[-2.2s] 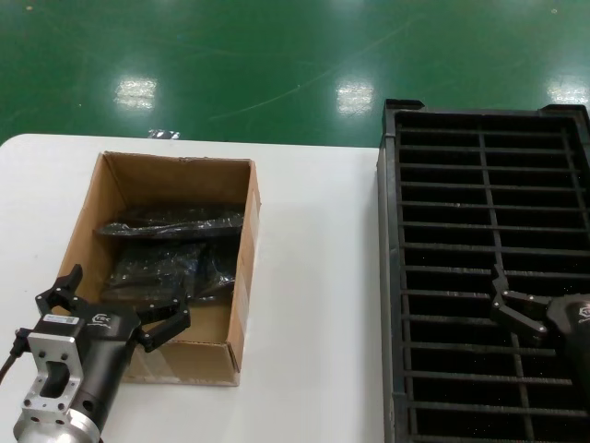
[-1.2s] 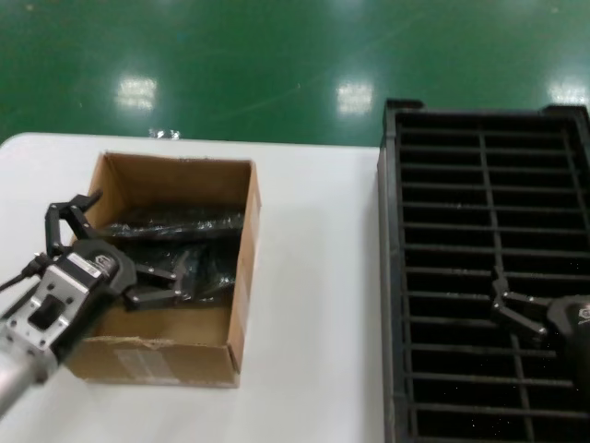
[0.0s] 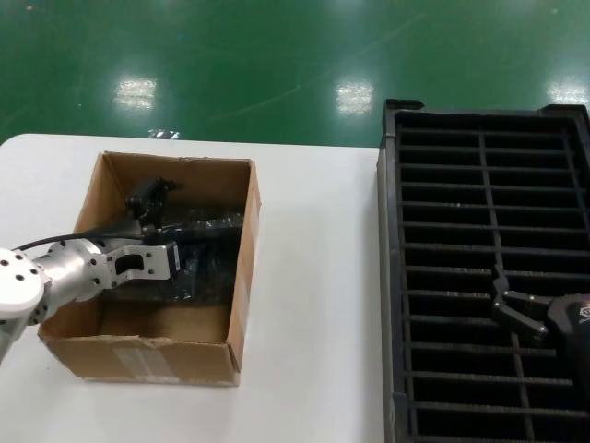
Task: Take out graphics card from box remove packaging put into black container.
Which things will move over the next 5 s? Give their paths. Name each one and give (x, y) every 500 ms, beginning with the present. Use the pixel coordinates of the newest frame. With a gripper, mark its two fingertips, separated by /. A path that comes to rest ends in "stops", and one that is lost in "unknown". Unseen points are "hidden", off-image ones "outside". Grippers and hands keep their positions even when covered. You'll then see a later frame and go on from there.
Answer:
translucent antistatic bag: (172, 226) (172, 226) (172, 223) (164, 209) (170, 200) (202, 209) (234, 218) (267, 234) (280, 236) stops
graphics card: (173, 228) (173, 227) (172, 225) (163, 213) (168, 205) (200, 213) (232, 221) (263, 237) (276, 239) stops
robot's left gripper: (177, 187)/(186, 254) (179, 195)/(182, 237) (179, 210)/(180, 225) (172, 202)/(172, 208) (139, 154)/(139, 159) (148, 124)/(149, 130) (232, 198)/(232, 203) (281, 216)/(281, 221) stops
robot's right gripper: (490, 271)/(588, 259) (490, 271)/(588, 259) (490, 271)/(588, 259) (490, 271)/(588, 259) (490, 271)/(588, 259) (490, 271)/(588, 259) (490, 271)/(588, 259) (490, 271)/(588, 259) (464, 259)/(563, 243) (365, 196)/(465, 171) (439, 186)/(518, 172)

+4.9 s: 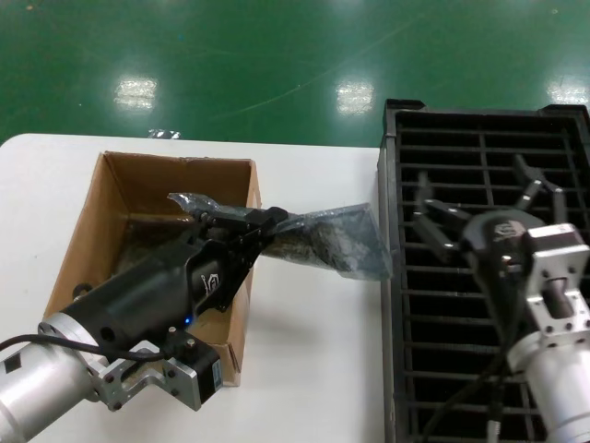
robot's right gripper: (419, 183)/(506, 167) (422, 209)/(473, 194) (397, 220)/(414, 211) (372, 255)/(376, 252) (351, 283)/(355, 279) (340, 294)/(344, 290) (325, 304)/(329, 300) (326, 305)/(330, 301) (343, 284)/(347, 280) (327, 275)/(330, 271) (326, 269)/(329, 265)

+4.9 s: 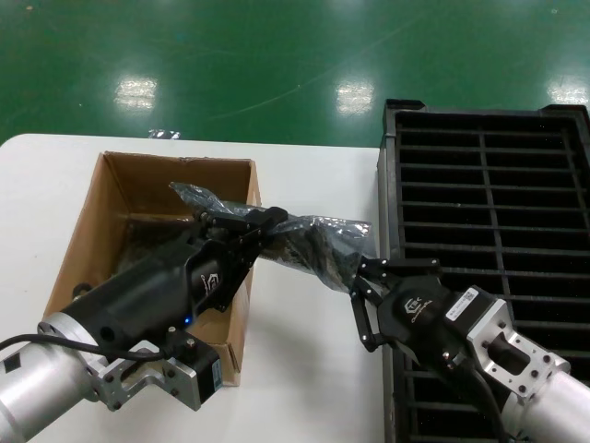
translucent antistatic bag: (277, 235) (279, 234) (280, 234) (281, 235) (279, 233) (274, 230) (279, 219) (284, 225) (287, 232) (286, 215) (285, 210)
graphics card: (275, 240) (276, 236) (275, 235) (274, 235) (274, 232) (275, 232) (286, 223) (296, 240) (315, 262) (443, 272) (501, 257)
robot's right gripper: (327, 268)/(330, 264) (318, 271)/(327, 262) (303, 264)/(314, 254) (316, 262)/(325, 254) (310, 260)/(335, 239) (282, 261)/(304, 243) (303, 242)/(313, 234) (323, 282)/(332, 273) (352, 315)/(361, 305) (472, 319)/(482, 309) (569, 300)/(582, 291)

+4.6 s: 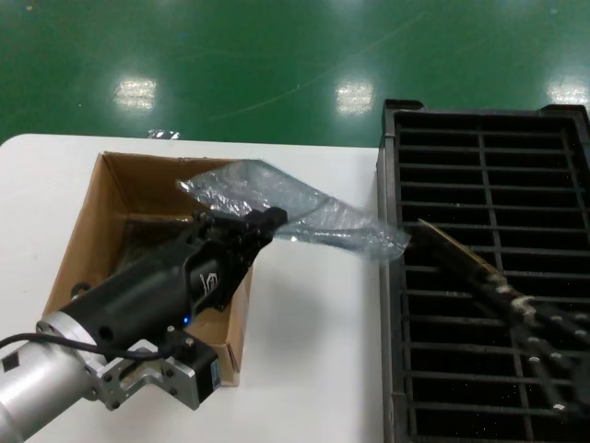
graphics card: (468, 274) (509, 253) (533, 235) (518, 223) (475, 236) (418, 285) (487, 307) (504, 335) (509, 348) (503, 344) (502, 336)
robot's right gripper: (507, 324)/(518, 314) (570, 297)/(583, 289) (570, 297)/(583, 289) (552, 269)/(564, 260) (518, 266)/(527, 254) (463, 315)/(468, 301) (539, 325)/(540, 310) (576, 363)/(573, 347) (573, 357)/(571, 341) (569, 348)/(563, 333) (531, 328)/(527, 314)

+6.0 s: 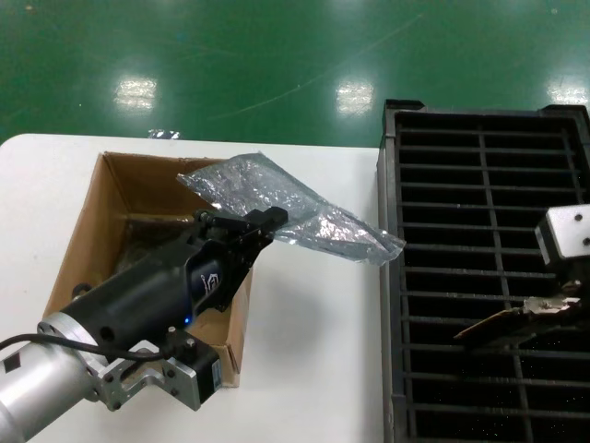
graphics card: (512, 326) (503, 321) (503, 327) (509, 340) (508, 342) (511, 344) (504, 344) (490, 344) (480, 347) (482, 352) (478, 359)
black slotted container: (500, 280) (500, 280) (500, 280) (500, 280) (500, 280) (500, 280) (497, 279) (493, 279) (487, 279) stops
robot's right gripper: (561, 326)/(556, 313) (553, 313)/(548, 300) (554, 334)/(548, 321) (558, 336)/(553, 323) (558, 338)/(553, 325) (560, 343)/(555, 330) (563, 338)/(557, 325) (535, 337)/(529, 325) (528, 352)/(524, 338) (532, 352)/(528, 338) (518, 355)/(511, 333)

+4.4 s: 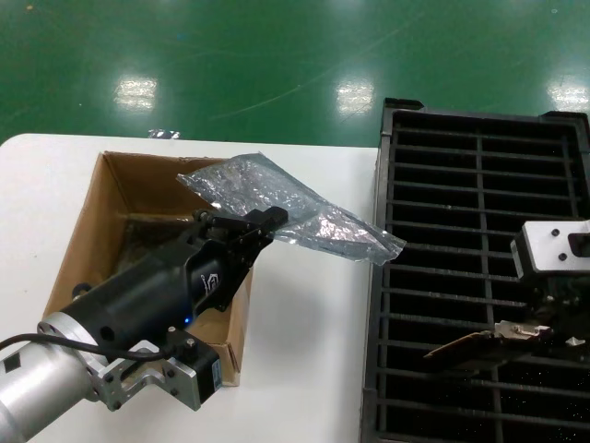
translucent antistatic bag: (284, 209) (284, 209) (284, 209) (285, 213) (319, 228) (300, 305) (286, 315) (288, 316) (301, 341) stops
graphics card: (483, 351) (478, 358) (437, 362) (427, 363) stops
robot's left gripper: (281, 216)/(282, 221) (281, 216)/(282, 221) (281, 216)/(282, 221) (282, 218)/(282, 223) (290, 229)/(293, 235) (268, 313)/(273, 316) (264, 314)/(269, 317) (285, 265)/(300, 273) (271, 95)/(315, 148) (210, 86)/(250, 174) (196, 111)/(262, 202)
robot's right gripper: (532, 353)/(528, 340) (521, 353)/(515, 336) (517, 362)/(504, 324) (538, 375)/(512, 295) (548, 387)/(511, 279) (550, 390)/(512, 275) (550, 390)/(512, 275) (550, 390)/(512, 275) (550, 390)/(512, 275) (499, 395)/(464, 280) (347, 392)/(332, 272)

